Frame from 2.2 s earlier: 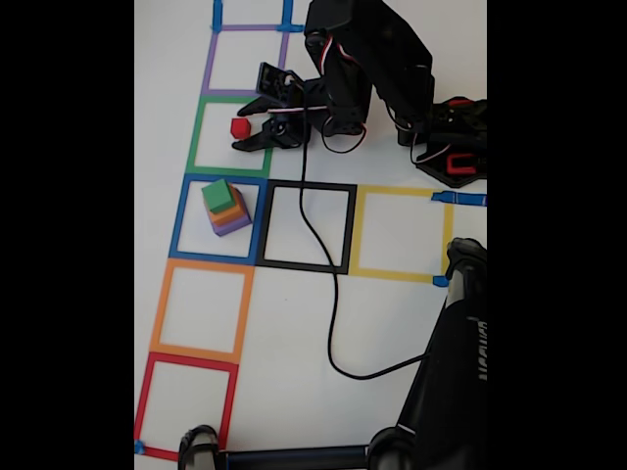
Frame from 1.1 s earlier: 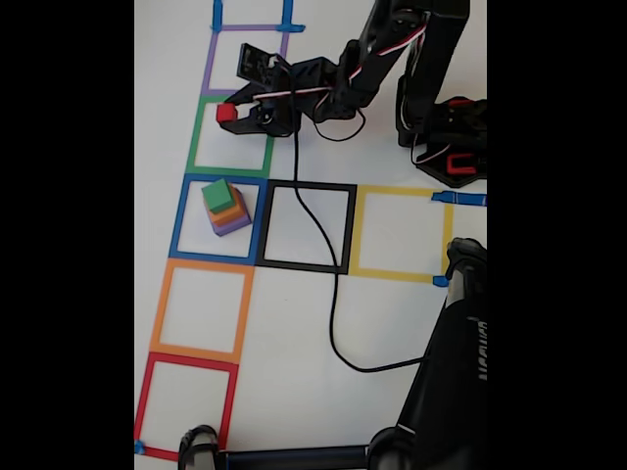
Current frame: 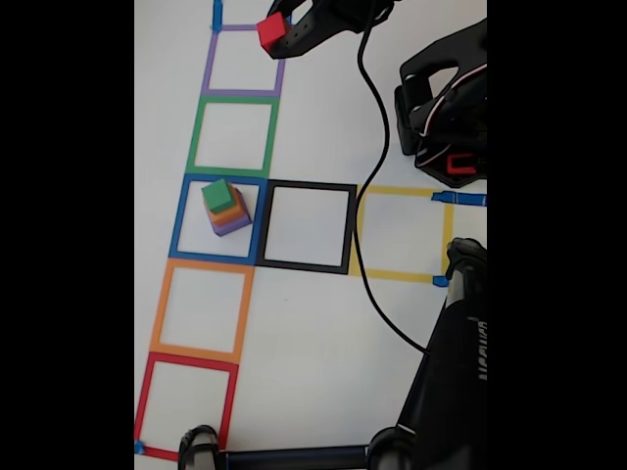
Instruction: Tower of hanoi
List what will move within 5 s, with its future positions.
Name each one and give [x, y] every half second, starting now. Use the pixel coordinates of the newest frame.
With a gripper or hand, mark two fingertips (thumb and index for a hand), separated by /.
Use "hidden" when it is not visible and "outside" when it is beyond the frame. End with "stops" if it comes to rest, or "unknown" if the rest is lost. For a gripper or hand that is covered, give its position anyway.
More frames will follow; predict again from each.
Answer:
small red cube: [273, 32] [249, 96] [218, 155] [207, 176] [209, 183] [214, 185] stops
black robot gripper: [268, 20]/[271, 54] [243, 84]/[247, 114] [212, 145]/[216, 169] [200, 166]/[205, 190] [203, 172]/[207, 198] [207, 174]/[212, 199] [207, 174]/[212, 199] [207, 174]/[212, 201] [207, 174]/[214, 207] [203, 167]/[214, 207] [207, 128]/[209, 143]

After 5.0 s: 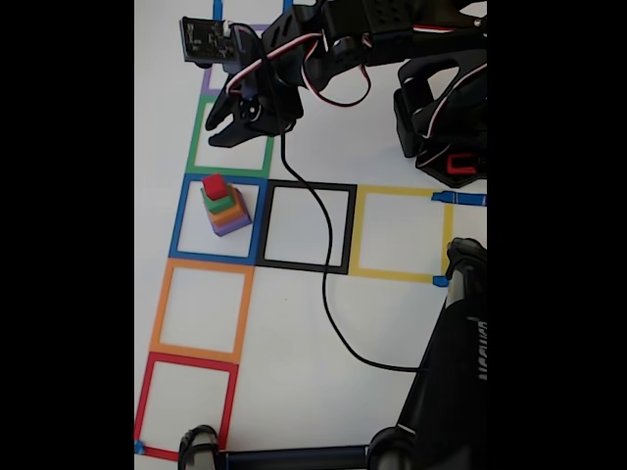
black robot gripper: [207, 128]/[209, 143] [243, 68]/[242, 79] [267, 34]/[266, 44] [284, 49]/[282, 59] [302, 79]/[301, 88] [304, 115]/[303, 122] [306, 120]/[307, 128] stops

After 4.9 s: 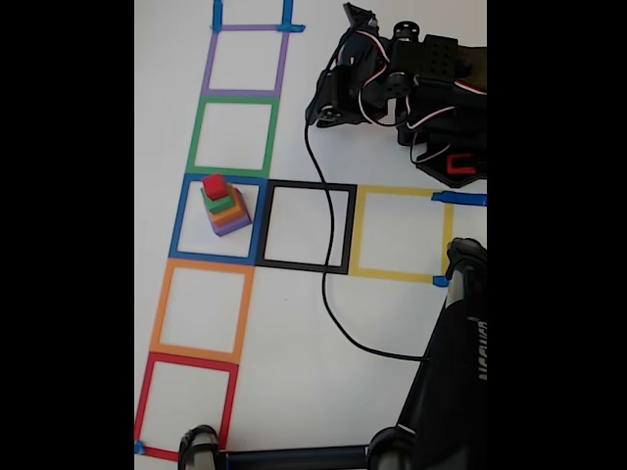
human hand: outside outside outside outside outside outside outside outside outside [250, 189]/[199, 213] [242, 203]/[204, 221]

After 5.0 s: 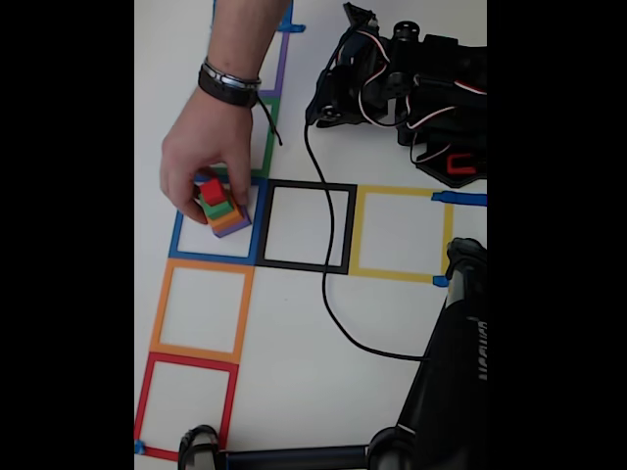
small red cube: [213, 192] [213, 194] [212, 195] [211, 196] [210, 198] [210, 196] [212, 195] [184, 103] [213, 52] [230, 22] [229, 22]
green cube: [217, 203] [216, 204] [216, 204] [216, 204] [216, 205] [216, 204] [218, 203] [190, 115] [218, 64] [234, 33] [233, 33]
orange cube: [222, 211] [222, 211] [222, 211] [222, 211] [222, 211] [221, 209] [223, 209] [196, 123] [222, 74] [238, 44] [237, 44]
large purple cube: [228, 215] [228, 215] [228, 215] [228, 215] [228, 215] [227, 213] [227, 213] [200, 132] [226, 83] [241, 54] [241, 54]
human hand: [242, 203]/[204, 221] [232, 198]/[202, 215] [240, 196]/[201, 217] [248, 195]/[199, 219] [256, 194]/[198, 220] [248, 205]/[203, 218] [248, 206]/[206, 217] [221, 126]/[178, 129] [247, 79]/[203, 76] [260, 50]/[218, 43] [258, 49]/[219, 40]

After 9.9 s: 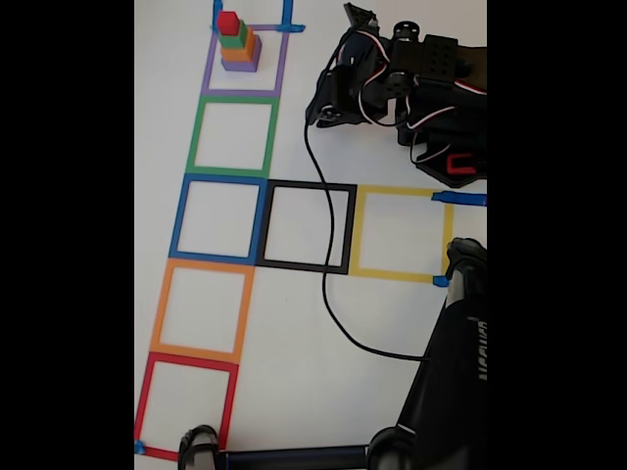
black robot gripper: [308, 116]/[309, 123] [308, 116]/[309, 123] [308, 116]/[309, 123] [305, 110]/[305, 118] [289, 80]/[288, 89] [274, 51]/[271, 60] [241, 0]/[238, 3] [225, 0]/[221, 4] [225, 0]/[209, 41] stops

